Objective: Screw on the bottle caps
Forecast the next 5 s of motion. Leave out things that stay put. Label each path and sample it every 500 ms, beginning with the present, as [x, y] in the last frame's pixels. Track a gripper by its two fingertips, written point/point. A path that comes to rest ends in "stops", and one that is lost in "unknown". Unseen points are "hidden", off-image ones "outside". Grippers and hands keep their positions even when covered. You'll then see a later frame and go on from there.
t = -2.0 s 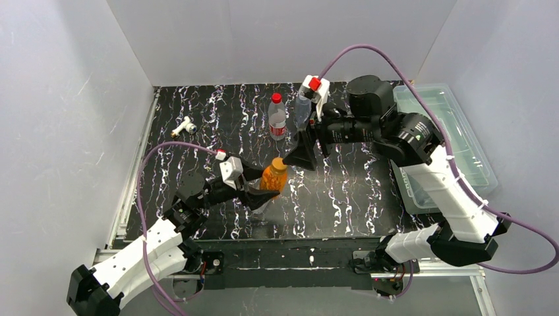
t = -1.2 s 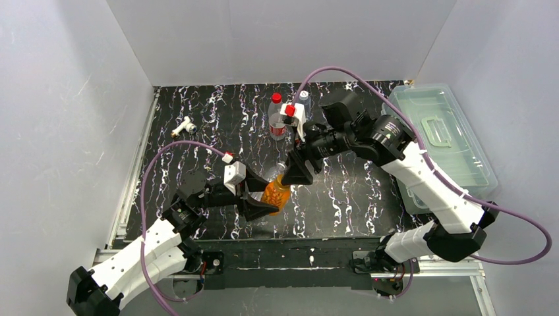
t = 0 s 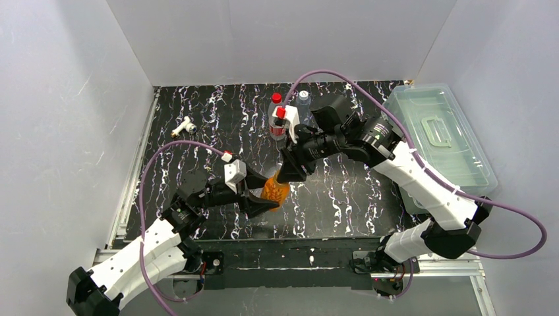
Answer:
orange juice bottle: [276, 189] [268, 158] [263, 152] [268, 171] [274, 192] [275, 193] [271, 182] [261, 155] [257, 148] [268, 173] [271, 194]
robot's left gripper: [276, 185]/[279, 202] [264, 150]/[274, 164] [261, 146]/[272, 161] [275, 183]/[277, 200] [277, 191]/[276, 208] [277, 190]/[276, 207] [270, 173]/[275, 188] [251, 148]/[262, 161] [257, 152]/[267, 165] [271, 181]/[274, 197] [273, 195]/[272, 211]
robot's right gripper: [277, 180]/[281, 170] [265, 144]/[275, 141] [256, 138]/[282, 134] [280, 176]/[294, 156] [278, 186]/[286, 167] [276, 185]/[281, 173] [268, 168]/[277, 160] [253, 138]/[265, 137] [251, 134]/[277, 131] [273, 147]/[294, 130] [276, 176]/[283, 153]

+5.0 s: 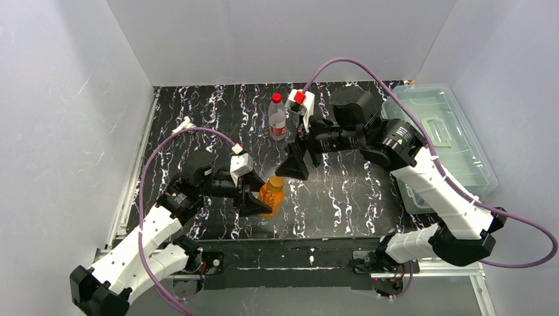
orange juice bottle: [272, 196] [273, 198] [273, 197] [269, 183] [263, 161] [265, 163] [270, 177] [271, 175] [284, 164] [311, 144] [312, 142]
robot's left gripper: [273, 193]/[272, 210] [274, 195]/[272, 211] [274, 195]/[272, 211] [274, 193]/[272, 209] [266, 173]/[271, 188] [257, 152]/[266, 166] [268, 168]/[272, 184] [271, 170]/[275, 186] [271, 169]/[275, 184] [254, 158]/[271, 174] [239, 161]/[261, 169]
robot's right gripper: [275, 172]/[285, 150] [275, 184]/[281, 164] [273, 190]/[277, 172] [271, 188]/[274, 177] [261, 166]/[269, 160] [254, 138]/[265, 137] [263, 144]/[287, 133] [265, 165]/[282, 155] [268, 165]/[278, 159] [303, 146]/[316, 144] [308, 138]/[319, 137]

